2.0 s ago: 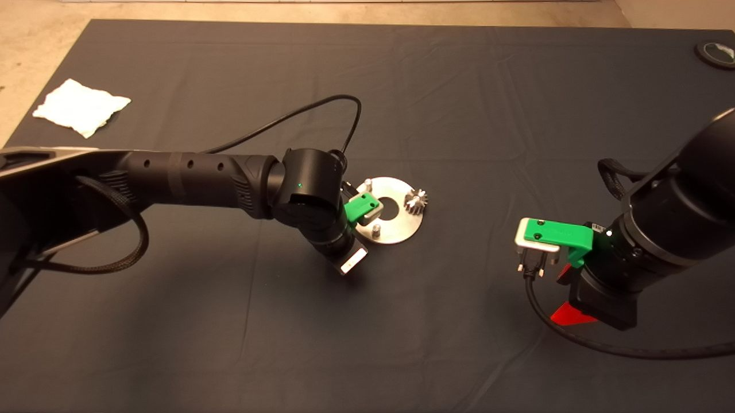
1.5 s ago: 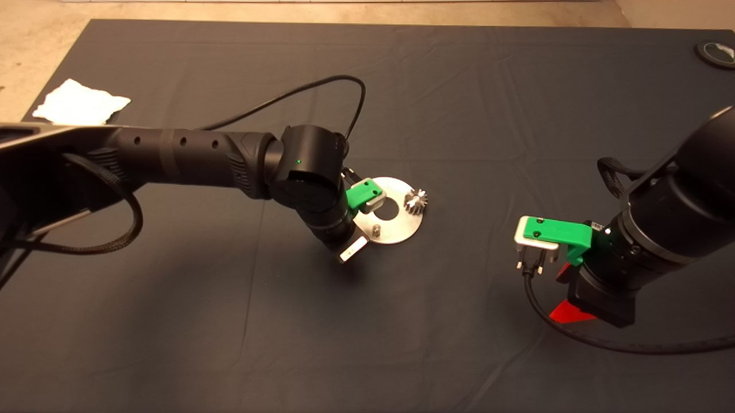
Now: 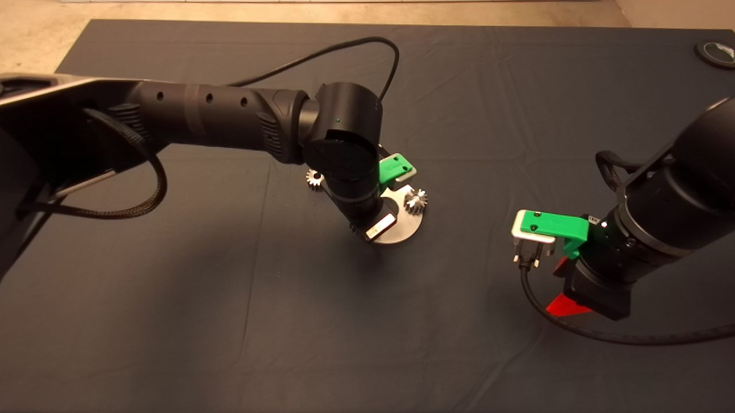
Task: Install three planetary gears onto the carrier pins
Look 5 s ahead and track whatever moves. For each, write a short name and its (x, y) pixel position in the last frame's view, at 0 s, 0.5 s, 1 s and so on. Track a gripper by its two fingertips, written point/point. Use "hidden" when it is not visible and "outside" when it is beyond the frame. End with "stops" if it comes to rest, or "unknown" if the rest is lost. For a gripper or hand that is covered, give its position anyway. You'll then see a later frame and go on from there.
small silver gear: (359, 225) (365, 223) (371, 222) (376, 221) (377, 225) (377, 229) stops
robot's left gripper: (358, 216)/(370, 229) (366, 216)/(379, 229) (370, 216)/(382, 229) (374, 211)/(387, 223) (376, 212)/(388, 224) (376, 225)/(388, 237) (375, 219)/(388, 231) (374, 218)/(387, 230) (375, 218)/(387, 230) (375, 225)/(388, 237) (376, 226)/(388, 238)
robot's right gripper: (555, 310)/(561, 279) (550, 303)/(556, 272) (551, 297)/(557, 267) (552, 291)/(559, 260) (554, 287)/(561, 256) stops

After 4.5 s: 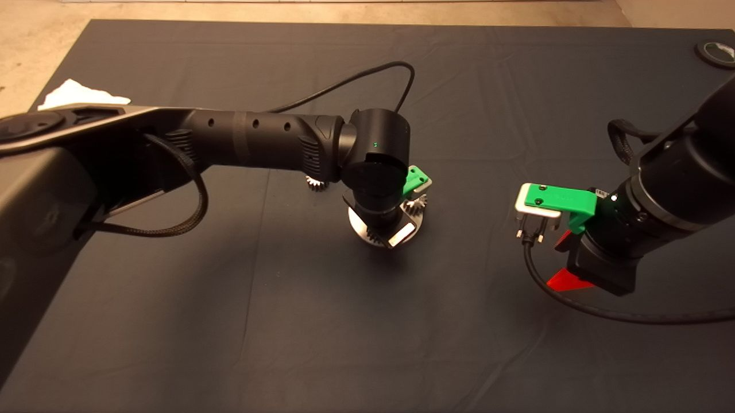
robot's left gripper: (375, 225)/(388, 238) (375, 225)/(388, 238) (374, 224)/(389, 240) (371, 213)/(388, 229) (353, 200)/(372, 218) (324, 183)/(341, 200) (307, 168)/(323, 184) (304, 166)/(322, 183) (304, 166)/(322, 184) (306, 172)/(324, 189) (308, 173)/(326, 190)

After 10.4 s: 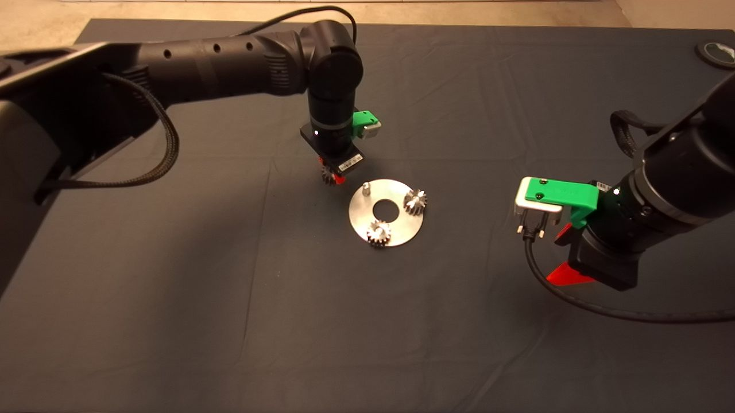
small silver gear: (332, 173) (335, 170) (342, 171) (356, 177) (366, 183) (369, 186) (371, 188) (374, 191) (374, 187) (373, 183) hidden
robot's left gripper: (331, 169)/(338, 177) (332, 163)/(339, 171) (345, 168)/(352, 176) (358, 172)/(365, 181) (366, 177)/(372, 186) (368, 179)/(374, 189) (370, 181)/(376, 190) (373, 186)/(380, 195) (373, 177)/(379, 186) (372, 174)/(379, 184) (372, 185)/(378, 194)
robot's right gripper: (555, 279)/(562, 248) (556, 281)/(562, 250) (566, 303)/(569, 268) (566, 307)/(568, 271) (553, 312)/(554, 275) (547, 318)/(546, 280) (547, 320)/(546, 283) stops

